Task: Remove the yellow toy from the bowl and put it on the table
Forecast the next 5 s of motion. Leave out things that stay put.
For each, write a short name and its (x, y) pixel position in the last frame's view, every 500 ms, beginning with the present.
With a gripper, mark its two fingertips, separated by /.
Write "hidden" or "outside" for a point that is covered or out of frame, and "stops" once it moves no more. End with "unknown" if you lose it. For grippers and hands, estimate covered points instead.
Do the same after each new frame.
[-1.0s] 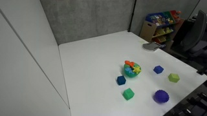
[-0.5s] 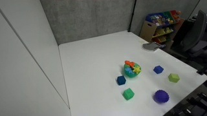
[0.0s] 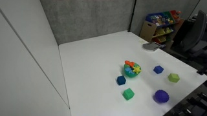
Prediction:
yellow star-shaped toy: (137, 70) (137, 70) (137, 70) (137, 70) (137, 70) (137, 70) (137, 70) (137, 69) (137, 67) (140, 60) (144, 64)
gripper: outside (200, 42)/(194, 45) (180, 48)/(174, 51) (165, 54)/(158, 58) (153, 61)/(146, 66) (145, 65)/(137, 68) (141, 67)/(134, 70) (139, 68)/(136, 69) (138, 64)/(137, 65) (141, 57)/(140, 58) (149, 52)/(146, 53)

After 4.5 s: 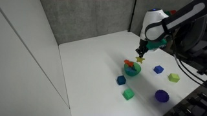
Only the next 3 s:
yellow star-shaped toy: (140, 60) (144, 64) (148, 69) (152, 73) stops
gripper: (142, 57)/(141, 57) (150, 52)/(146, 53) (155, 46)/(146, 48) (162, 40)/(153, 42) (174, 36)/(164, 39) (190, 30)/(180, 34) outside/(202, 14)

